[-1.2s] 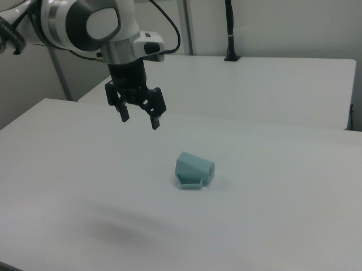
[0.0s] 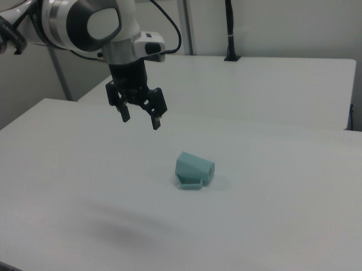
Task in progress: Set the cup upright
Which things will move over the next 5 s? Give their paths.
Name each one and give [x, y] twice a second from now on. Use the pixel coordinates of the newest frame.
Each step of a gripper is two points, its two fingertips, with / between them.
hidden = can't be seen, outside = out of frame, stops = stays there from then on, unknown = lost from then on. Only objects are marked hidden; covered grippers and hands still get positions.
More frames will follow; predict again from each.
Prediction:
teal faceted mug: [194, 171] [194, 171] [194, 171] [194, 171] [194, 171] [194, 171] [194, 171] [194, 171] [180, 167] [159, 161] [137, 155]
gripper: [157, 126]/[129, 119] [149, 125]/[123, 118] [145, 118]/[126, 118] [150, 126]/[140, 136] [163, 137]/[156, 151] [182, 146]/[176, 161] [190, 152]/[185, 165] [196, 158]/[195, 161] [196, 156]/[196, 158] [191, 129]/[189, 130] [150, 152]/[148, 152]

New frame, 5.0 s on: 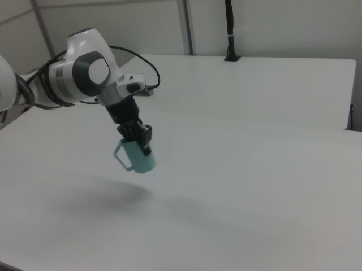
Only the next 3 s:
teal faceted mug: [136, 155] [133, 158] [136, 167] [141, 177] stops
gripper: [148, 152]/[146, 152] [143, 159]/[141, 157] [149, 173]/[147, 172] [152, 179]/[151, 178] [153, 182]/[151, 180] [154, 167]/[139, 155] [147, 136]/[124, 129]

